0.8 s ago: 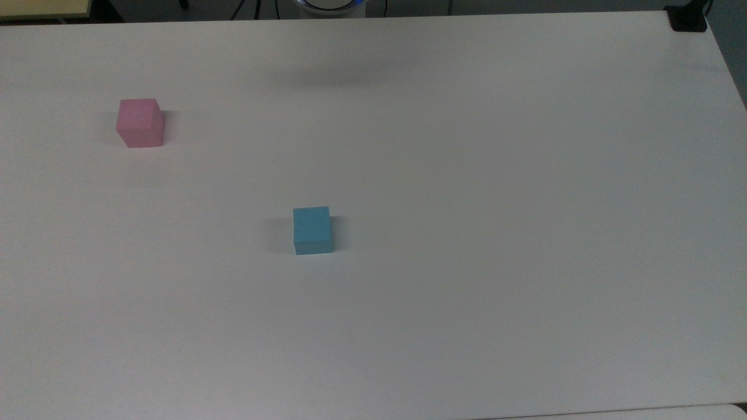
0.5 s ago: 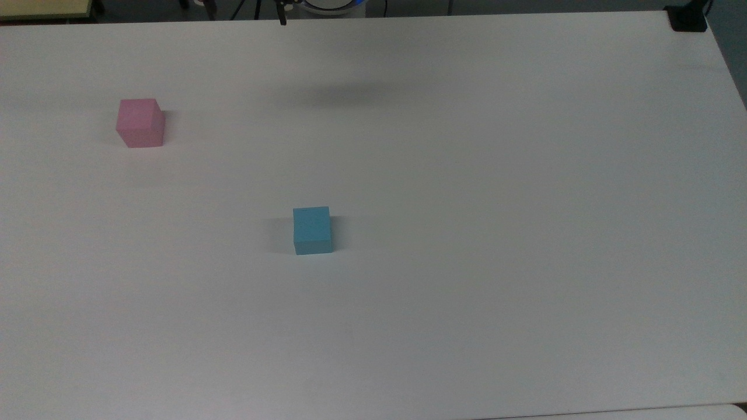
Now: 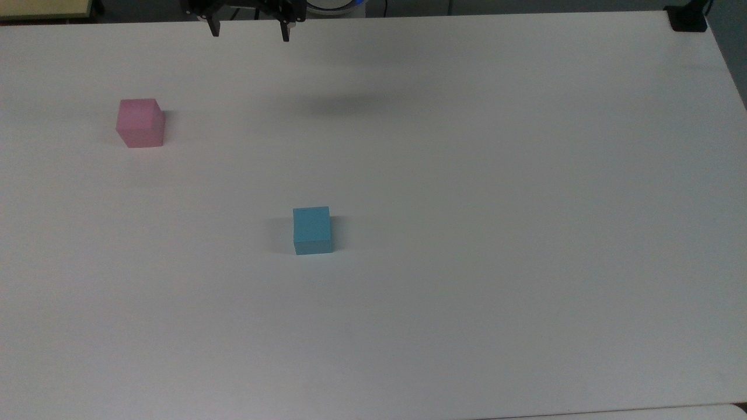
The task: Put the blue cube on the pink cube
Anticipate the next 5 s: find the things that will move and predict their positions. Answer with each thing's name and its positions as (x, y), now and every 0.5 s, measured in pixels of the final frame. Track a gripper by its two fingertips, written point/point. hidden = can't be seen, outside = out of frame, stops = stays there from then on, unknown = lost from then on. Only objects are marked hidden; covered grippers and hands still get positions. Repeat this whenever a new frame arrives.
blue cube: (313, 230) (313, 230) (314, 230) (313, 227) (273, 182) (181, 112) (122, 105) (125, 109) (127, 103) stops
black robot gripper: (216, 35)/(286, 41) (231, 133)/(298, 136) (264, 188)/(325, 189) (293, 234)/(348, 233) (253, 185)/(294, 187) (157, 111)/(200, 117) (98, 105)/(138, 112) (100, 108)/(140, 116) (101, 100)/(141, 108) (92, 95)/(147, 95) (95, 95)/(148, 96)

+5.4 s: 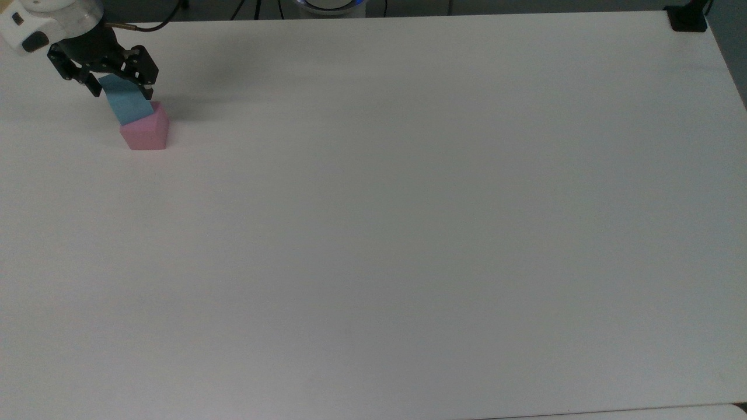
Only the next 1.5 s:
black robot gripper: (97, 96)/(148, 98) (96, 92)/(143, 99) (86, 83)/(139, 91) (84, 61)/(142, 64)

